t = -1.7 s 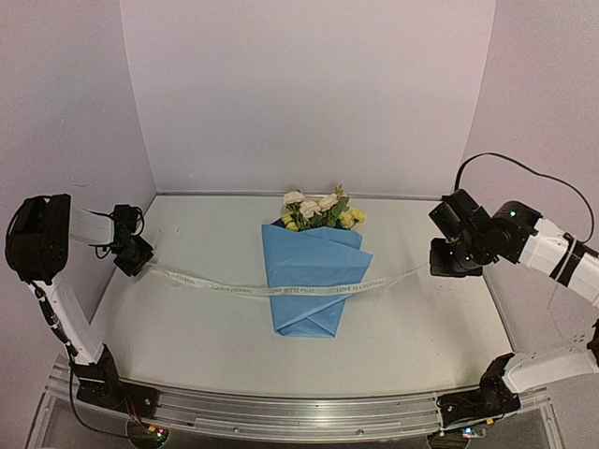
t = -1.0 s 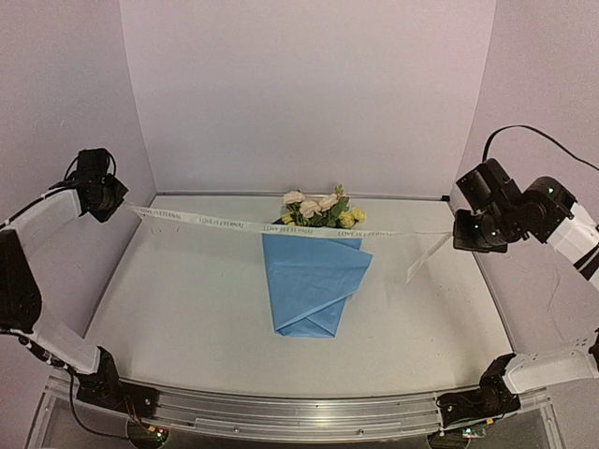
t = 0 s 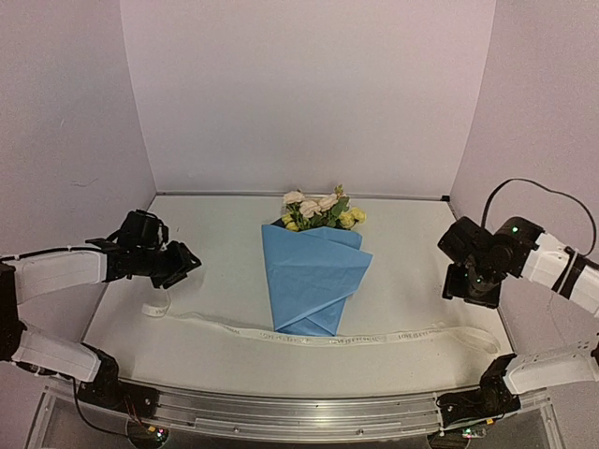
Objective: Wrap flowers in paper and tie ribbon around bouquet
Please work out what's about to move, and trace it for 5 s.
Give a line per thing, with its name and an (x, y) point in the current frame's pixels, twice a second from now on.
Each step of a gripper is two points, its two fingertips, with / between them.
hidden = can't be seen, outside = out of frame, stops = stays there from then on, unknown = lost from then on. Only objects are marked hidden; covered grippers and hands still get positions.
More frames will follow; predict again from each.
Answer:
flower bouquet in blue paper: (314, 263) (314, 263) (313, 263) (312, 261) (313, 263) (316, 277) (318, 287) stops
left gripper: (200, 263)/(169, 287) (249, 279)/(229, 295) (283, 285)/(269, 296) (288, 280)/(274, 291) (287, 282)/(275, 292) (283, 287)/(271, 299) (258, 264)/(244, 280) (194, 292)/(179, 312) (196, 299)/(186, 313) (199, 305)/(193, 314) (201, 311)/(199, 314)
right gripper: (444, 297)/(487, 308) (377, 294)/(409, 307) (335, 289)/(358, 302) (335, 286)/(350, 294) (340, 287)/(352, 292) (342, 297)/(359, 306) (355, 291)/(383, 311) (405, 304)/(433, 325) (415, 310)/(435, 325) (425, 316)/(437, 326) (434, 321)/(438, 326)

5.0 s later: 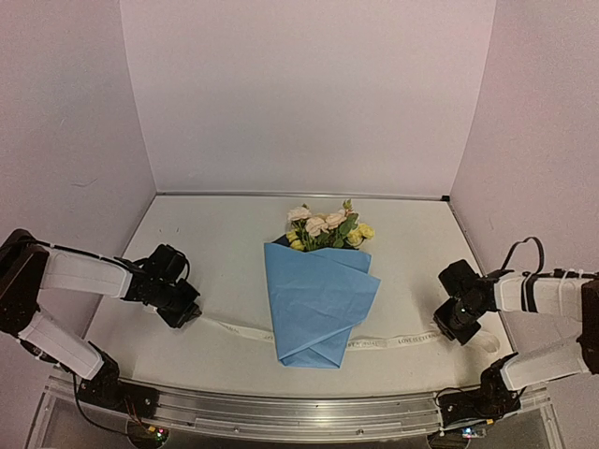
cream printed ribbon: (326, 343) (328, 322) (329, 301) (309, 285) (313, 291) (314, 291) (314, 291) (314, 291) (300, 298) (286, 308) (290, 309)
left gripper: (201, 311)/(199, 314) (202, 293)/(200, 296) (202, 275)/(201, 278) (209, 270)/(208, 273) (210, 270)/(209, 273) (209, 270)/(208, 273) (209, 271)/(208, 274) (209, 271)/(208, 274) (209, 269)/(208, 272) (210, 264)/(209, 267) (215, 255)/(214, 258)
right gripper: (434, 321)/(438, 326) (432, 303)/(435, 308) (428, 283)/(431, 287) (310, 247)/(314, 250) (367, 252)/(393, 260) (333, 249)/(357, 262) (334, 258)/(349, 265) (343, 262)/(349, 265) (299, 272)/(304, 274) (255, 289)/(269, 290) (256, 276)/(280, 277)

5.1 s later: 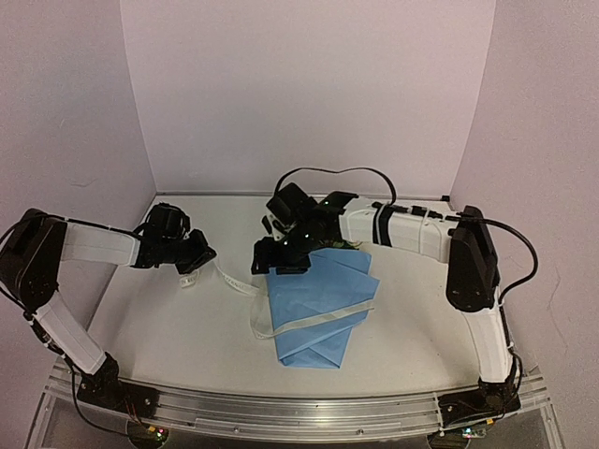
cream printed ribbon: (290, 309) (291, 309) (292, 307) (292, 307) (293, 306) (312, 301) (331, 295) stops
left gripper: (216, 254)/(215, 256) (228, 255)/(227, 258) (235, 244)/(234, 247) (232, 253)/(231, 256) (235, 257)/(234, 260) (275, 277)/(273, 280) (316, 298)/(313, 301) (302, 256)/(299, 261) (285, 251)/(274, 258) (282, 257)/(272, 262) (304, 265)/(301, 268)
right gripper: (254, 272)/(278, 273) (257, 311)/(277, 308) (242, 301)/(262, 298) (248, 330)/(256, 326) (254, 325)/(257, 324) (294, 290)/(297, 291) (335, 255)/(337, 258) (345, 244)/(347, 247) (346, 243)/(349, 246) (347, 243)/(350, 246) (347, 238)/(350, 240)

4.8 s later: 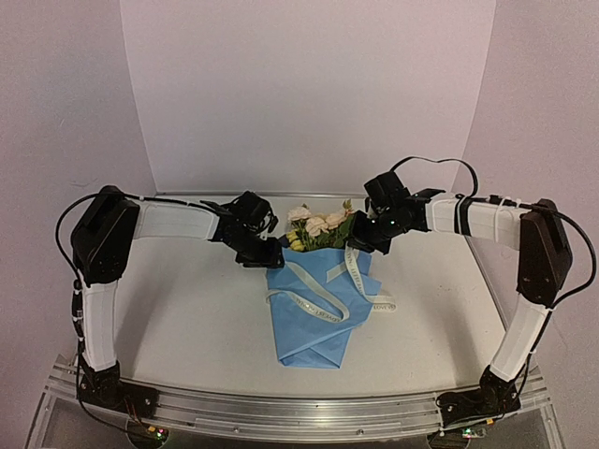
cream printed ribbon: (330, 290) (335, 293) (340, 296) (343, 297) (345, 296) (351, 295) (355, 291) (347, 286) (346, 285) (342, 285) (338, 293)
left gripper: (285, 264)/(281, 267) (327, 266)/(324, 269) (369, 268)/(366, 272) (394, 268)/(392, 273) (404, 262)/(401, 266) (413, 265)/(409, 270) (326, 248)/(321, 254) (288, 276)/(281, 281) (289, 295)/(284, 299) (289, 295)/(286, 299) (291, 281)/(288, 285)
right gripper: (347, 243)/(350, 246) (347, 231)/(350, 234) (347, 219)/(350, 222) (348, 212)/(350, 215) (350, 208)/(353, 210) (352, 206)/(355, 209) (339, 217)/(342, 220) (320, 226)/(323, 230) (317, 230)/(320, 234) (317, 233)/(320, 237) (307, 259)/(310, 262)

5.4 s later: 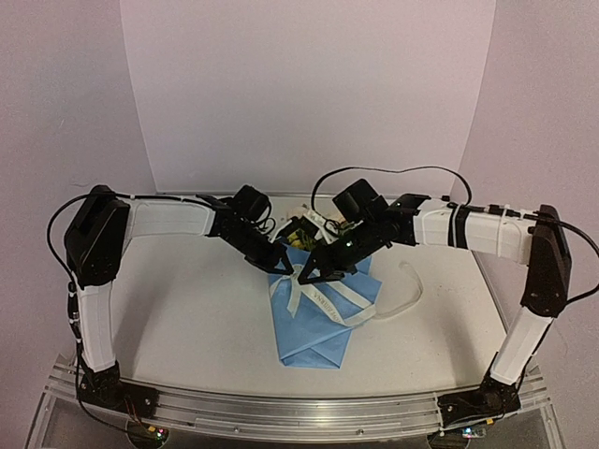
cream printed ribbon: (336, 300) (337, 297) (339, 295) (336, 295) (335, 297) (334, 299) (333, 301) (331, 301) (329, 298) (326, 295) (324, 294)
left gripper: (294, 270)/(291, 274) (296, 267)/(293, 270) (296, 291)/(291, 295) (297, 292)/(287, 295) (298, 287)/(286, 290) (298, 278)/(288, 283) (298, 269)/(289, 275) (293, 264)/(287, 269) (277, 252)/(274, 256) (264, 242)/(262, 246) (259, 242)/(256, 245)
right gripper: (299, 280)/(301, 283) (321, 293)/(326, 295) (307, 286)/(312, 288) (322, 282)/(326, 285) (328, 287)/(336, 288) (329, 297)/(343, 297) (331, 307)/(350, 305) (327, 311)/(352, 306) (335, 304)/(359, 300) (366, 308)/(392, 310) (386, 305)/(407, 309)

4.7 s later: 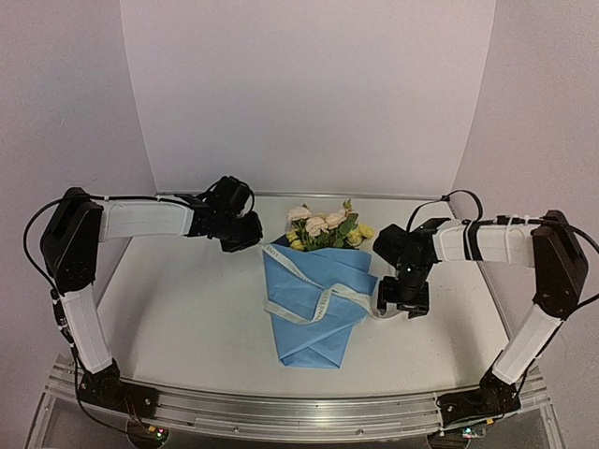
flower bouquet in blue paper: (318, 287) (318, 287) (318, 287) (316, 286) (316, 285) (311, 284) stops
cream printed ribbon: (325, 295) (324, 294) (323, 293) (323, 287) (310, 291) (303, 295) (299, 299) stops
left gripper: (261, 240)/(258, 244) (258, 243)/(255, 246) (255, 245)/(252, 249) (224, 244)/(221, 248) (193, 271)/(190, 275) (159, 283)/(157, 287) (143, 283)/(140, 291) (178, 255)/(169, 277) (233, 277)/(222, 304) (251, 293)/(243, 312) (251, 297)/(245, 310)
right gripper: (381, 312)/(410, 317) (389, 300)/(405, 304) (396, 287)/(401, 291) (420, 265)/(424, 267) (443, 287)/(447, 290) (458, 293)/(462, 296) (460, 293)/(466, 300) (426, 279)/(443, 300) (392, 283)/(412, 309) (376, 289)/(394, 315) (363, 294)/(376, 316)

